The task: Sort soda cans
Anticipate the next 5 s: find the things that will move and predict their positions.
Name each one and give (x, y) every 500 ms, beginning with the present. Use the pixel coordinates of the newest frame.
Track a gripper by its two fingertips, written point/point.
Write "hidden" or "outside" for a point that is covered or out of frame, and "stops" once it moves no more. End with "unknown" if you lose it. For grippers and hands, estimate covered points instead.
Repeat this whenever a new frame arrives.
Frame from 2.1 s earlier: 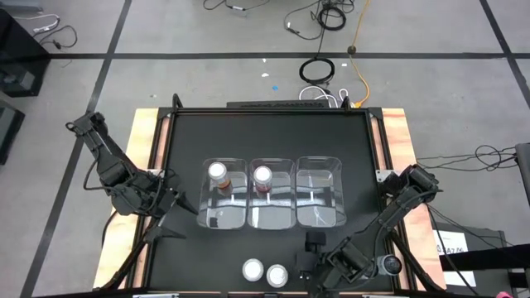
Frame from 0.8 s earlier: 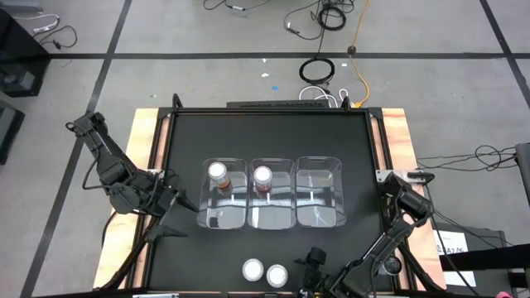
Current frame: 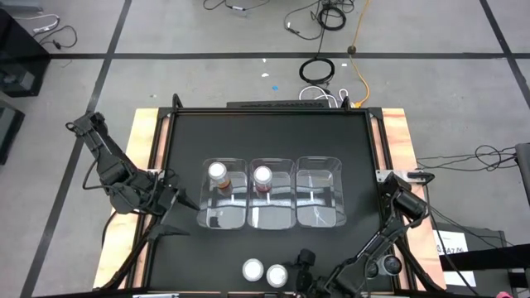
white-capped red bottle: (277, 276) (277, 276) (281, 272) (278, 241) (275, 209) (276, 192) (280, 185) (281, 181) stops
right gripper: (282, 265)/(276, 289) (276, 266)/(273, 286) (279, 264)/(277, 283) (276, 233)/(275, 251) (274, 201)/(273, 219) (275, 185)/(275, 202) (278, 178)/(279, 195) (279, 174)/(280, 192) stops

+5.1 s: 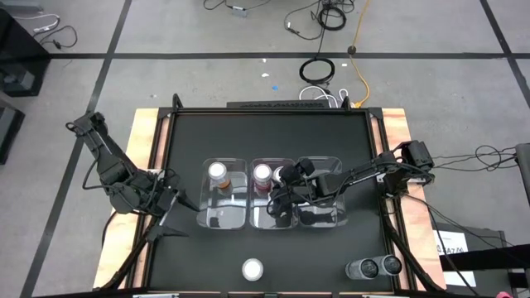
right gripper: (279, 172)/(280, 190) (279, 172)/(280, 190) (281, 168)/(277, 188) (285, 162)/(274, 185) (295, 153)/(282, 171) (299, 171)/(290, 190) (305, 188)/(299, 209) (312, 204)/(308, 228) (319, 220)/(318, 247) (331, 243)/(335, 267) (339, 256)/(349, 280)

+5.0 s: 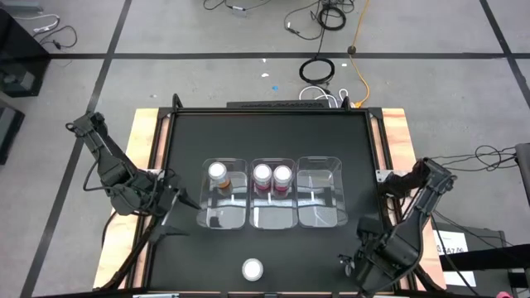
slim silver can: (362, 269) (362, 269) (362, 269) (362, 269) (362, 268) (357, 258) (344, 234) (329, 205) (317, 180) (309, 172) (308, 173)
left gripper: (201, 209)/(191, 234) (205, 200)/(201, 227) (209, 197)/(207, 222) (211, 195)/(211, 219) stops
right gripper: (338, 256)/(348, 280) (354, 266)/(363, 286) (356, 265)/(361, 284) (358, 264)/(359, 281) (359, 262)/(359, 280) (356, 250)/(357, 269) (347, 223)/(351, 242) (334, 193)/(340, 213) (316, 169)/(325, 183) (304, 164)/(316, 175) (302, 167)/(316, 175)

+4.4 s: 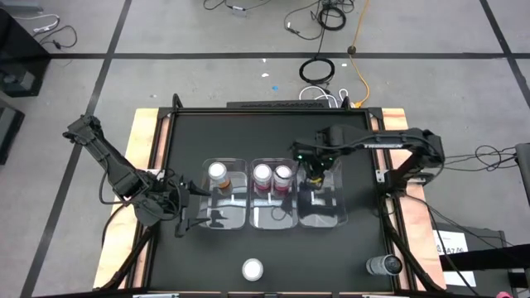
right gripper: (304, 164)/(316, 175) (302, 166)/(316, 175) (300, 168)/(316, 175) (300, 169)/(316, 175) (299, 168)/(316, 175) (297, 167)/(317, 175) (304, 163)/(320, 173) (315, 155)/(323, 169) (327, 147)/(326, 165) (344, 171)/(345, 195) (361, 202)/(365, 231)

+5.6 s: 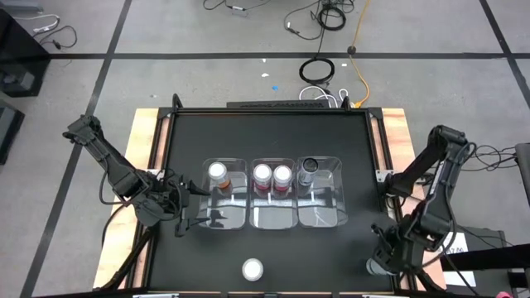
slim silver can: (384, 266) (385, 267) (386, 270) (386, 270) (386, 270) (379, 265) (353, 243) (343, 203) (325, 187) (325, 175) (327, 170)
right gripper: (372, 226)/(374, 257) (370, 238)/(375, 270) (372, 243)/(377, 275) (372, 246)/(378, 277) (372, 254)/(379, 279) (370, 251)/(376, 275) (364, 231)/(363, 252) (349, 194)/(346, 214) (323, 176)/(332, 192) (319, 167)/(334, 176) (319, 164)/(336, 170)

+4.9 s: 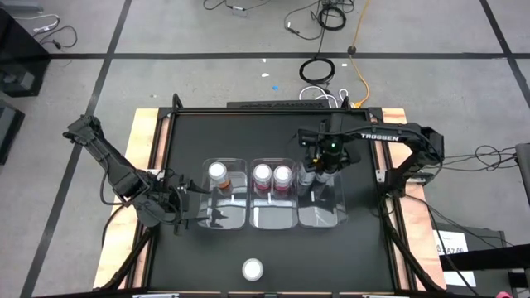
slim silver can: (326, 170) (328, 171) (330, 184) (320, 197) (313, 202) stops
left gripper: (210, 193)/(210, 218) (210, 193)/(210, 218) (210, 193)/(210, 218) (210, 193)/(210, 218) (210, 193)/(210, 218) (211, 193)/(210, 219) (214, 195)/(213, 220) (220, 196)/(222, 219) (235, 207)/(230, 238) (248, 228)/(249, 257) (260, 245)/(261, 271)
right gripper: (319, 164)/(335, 170) (320, 164)/(337, 169) (317, 163)/(341, 168) (315, 163)/(343, 168) (315, 163)/(341, 171) (317, 169)/(327, 190) (314, 201)/(314, 227) (310, 219)/(307, 242) (316, 226)/(310, 249) (322, 233)/(319, 257) (327, 239)/(325, 263)

